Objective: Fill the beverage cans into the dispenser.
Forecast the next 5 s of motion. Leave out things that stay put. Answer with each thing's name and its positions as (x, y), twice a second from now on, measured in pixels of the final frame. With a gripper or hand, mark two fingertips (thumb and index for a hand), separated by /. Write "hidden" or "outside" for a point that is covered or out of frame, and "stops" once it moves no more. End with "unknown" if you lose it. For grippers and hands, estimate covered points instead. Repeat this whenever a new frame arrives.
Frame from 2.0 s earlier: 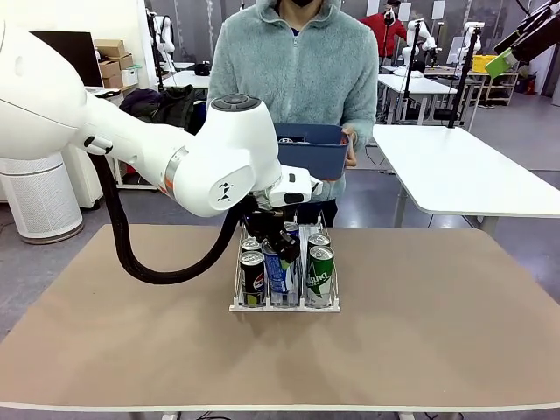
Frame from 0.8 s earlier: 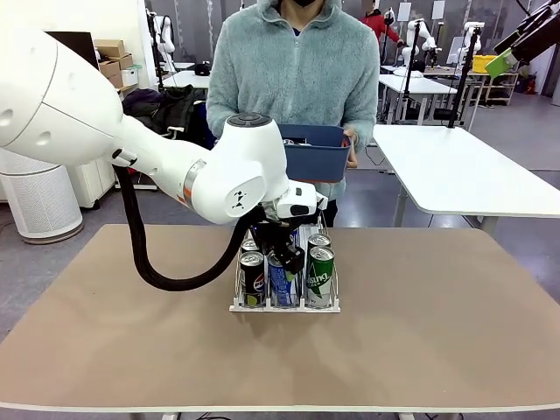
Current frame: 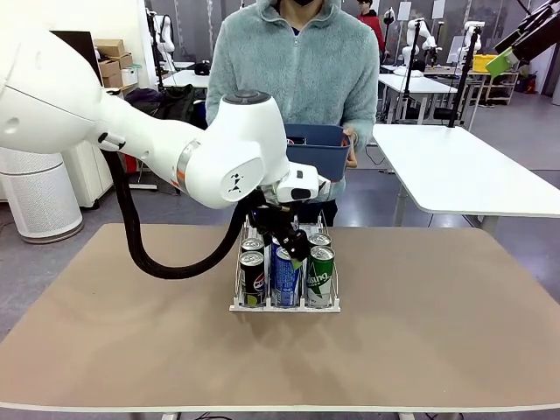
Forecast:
black Pepsi can: (283, 146) (283, 146) (282, 146) (280, 145) (279, 145) hidden hidden (282, 114) (279, 96) (244, 83) (206, 76)
hand on the left: outside outside outside (240, 129)/(240, 160) (243, 125)/(221, 152) (271, 128)/(259, 139) (278, 128)/(270, 134) (284, 120)/(277, 129) (280, 98)/(281, 105) (240, 90)/(250, 98) (201, 88)/(215, 99)
robot's left gripper: (296, 266)/(270, 244) (298, 264)/(271, 242) (298, 265)/(271, 243) (256, 212)/(231, 195) (174, 134)/(159, 114) (161, 107)/(145, 88) (164, 109)/(148, 90) (157, 94)/(140, 71) (161, 76)/(144, 51) (159, 58)/(140, 34) (160, 58)/(141, 34)

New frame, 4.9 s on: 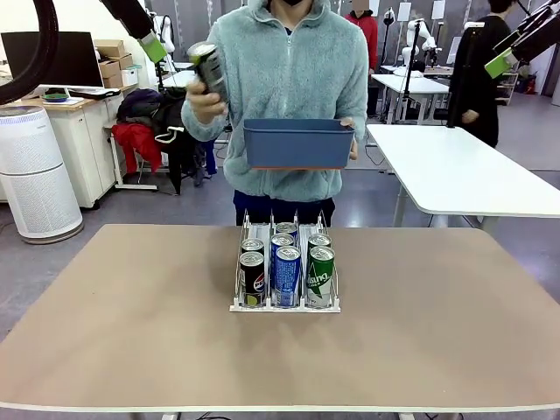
black Pepsi can: (209, 73) (196, 87) (183, 100) (177, 108) (182, 109) (186, 113) (186, 114) (186, 115) (184, 115) stops
hand on the left: (202, 87)/(219, 97) (198, 95)/(198, 108) (195, 103)/(177, 119) (195, 108)/(167, 126) (201, 109)/(173, 127) (205, 112)/(177, 130) (206, 113)/(178, 132) (207, 115)/(178, 133) (206, 115)/(176, 133) stops
robot's left gripper: (160, 58)/(141, 34) (160, 58)/(141, 34) (160, 58)/(141, 34) (160, 58)/(141, 34) (160, 58)/(141, 34) (166, 66)/(146, 43) (172, 74)/(150, 51) (173, 85)/(150, 64) (181, 94)/(157, 76) (183, 96)/(159, 79) (186, 111)/(162, 94)

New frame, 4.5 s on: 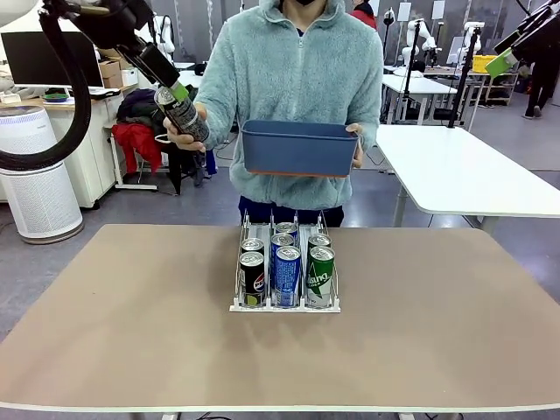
hand on the left: (204, 113)/(174, 131) (202, 113)/(172, 131) (201, 113)/(170, 131) (200, 114)/(170, 132) (201, 115)/(171, 133) (201, 116)/(172, 135) (201, 116)/(172, 135) (201, 116)/(172, 135) (204, 111)/(161, 132) (210, 103)/(143, 128) (204, 106)/(140, 136)
robot's left gripper: (183, 96)/(159, 79) (186, 111)/(162, 94) (188, 118)/(165, 101) (191, 119)/(167, 102) (185, 119)/(180, 115) (188, 121)/(174, 110) stops

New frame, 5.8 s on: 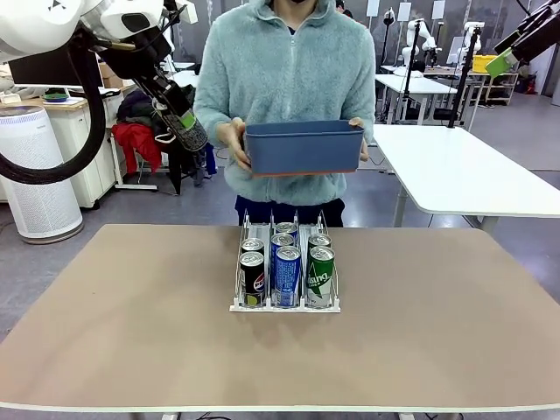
black Pepsi can: (181, 123) (196, 153) (212, 184) (222, 197) (247, 231) (255, 256) (252, 267) (250, 274) (250, 275) (250, 268) (249, 269)
black Pepsi can: (253, 279) (253, 279) (253, 279) (253, 279) (253, 279) (253, 279) (253, 279) (253, 278) (253, 275) (251, 266) (251, 264)
black Pepsi can: (253, 265) (253, 265) (253, 265) (253, 265) (253, 265) (253, 265) (253, 265) (253, 264) (254, 261) (254, 254) (255, 252)
robot's left gripper: (190, 123)/(175, 112) (214, 159)/(196, 147) (230, 206)/(214, 193) (229, 197)/(213, 183) (263, 231)/(246, 214) (259, 279)/(245, 259) (258, 283)/(244, 263) (257, 277)/(243, 259) (258, 281)/(244, 265) (258, 273)/(243, 258) (253, 267)/(239, 252)

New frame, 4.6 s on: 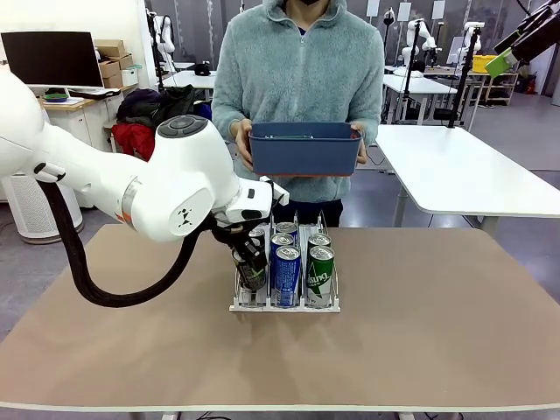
black Pepsi can: (249, 266) (249, 270) (250, 274) (251, 276) stops
robot's left gripper: (257, 270)/(243, 256) (254, 268)/(240, 254) (256, 279)/(242, 264) (258, 282)/(244, 268) (260, 286)/(239, 266) (252, 272)/(226, 249) (255, 270)/(229, 246) (255, 270)/(229, 246) (255, 268)/(229, 244) (247, 215)/(219, 196) (211, 150)/(188, 130)

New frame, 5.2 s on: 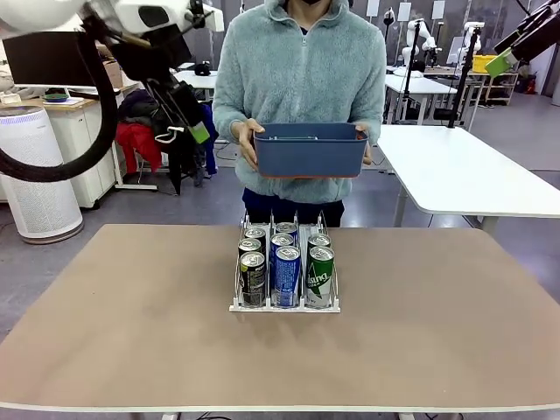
green Chilsung can: (293, 146) (293, 146) (293, 145) (291, 142) (311, 80) (357, 35) (387, 39) (395, 68) (403, 93) (412, 101) (422, 108)
blue plastic bin: (310, 150) (307, 151) (304, 152) (304, 153) (295, 149) (275, 147) (260, 147) (252, 148) (249, 149) (266, 150) (283, 151)
hand on the left: (263, 129)/(256, 163) (261, 129)/(254, 161) (259, 129)/(252, 160) (260, 129)/(253, 160) (250, 126)/(242, 157) (231, 123)/(220, 152) (217, 123)/(204, 150) (209, 123)/(196, 151) (205, 123)/(193, 152) (221, 126)/(211, 156) (237, 129)/(228, 160)
hand on the right: (356, 128)/(365, 156) (333, 130)/(341, 151) (310, 132)/(317, 146) (290, 129)/(297, 142) (319, 81)/(310, 90) (361, 44)/(348, 56) (381, 48)/(378, 63) (379, 72)/(391, 89) (380, 93)/(402, 111) (388, 100)/(411, 120) (396, 108)/(419, 129)
robot's left gripper: (202, 136)/(180, 116) (196, 115)/(172, 94) (197, 103)/(172, 77) (201, 98)/(178, 70) stops

